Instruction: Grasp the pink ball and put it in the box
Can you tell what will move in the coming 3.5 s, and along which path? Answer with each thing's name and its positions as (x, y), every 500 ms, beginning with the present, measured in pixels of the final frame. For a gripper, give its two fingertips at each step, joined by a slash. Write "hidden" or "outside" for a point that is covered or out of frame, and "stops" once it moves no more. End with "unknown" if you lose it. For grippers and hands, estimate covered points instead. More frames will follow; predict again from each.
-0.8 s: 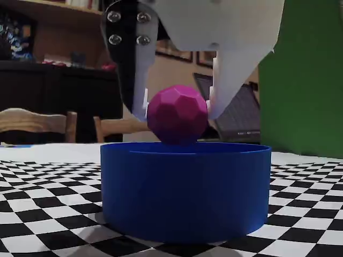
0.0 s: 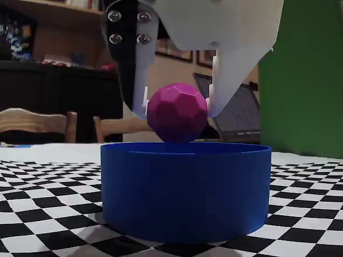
pink ball: (177, 113) (169, 150) (162, 179) hidden hidden hidden hidden hidden
gripper: (145, 117)/(210, 116) (121, 112)/(209, 111) (109, 104)/(207, 103) (139, 78)/(203, 79) (169, 52)/(199, 56) (193, 45)/(196, 51) (195, 114)/(198, 121) (196, 155)/(199, 163)

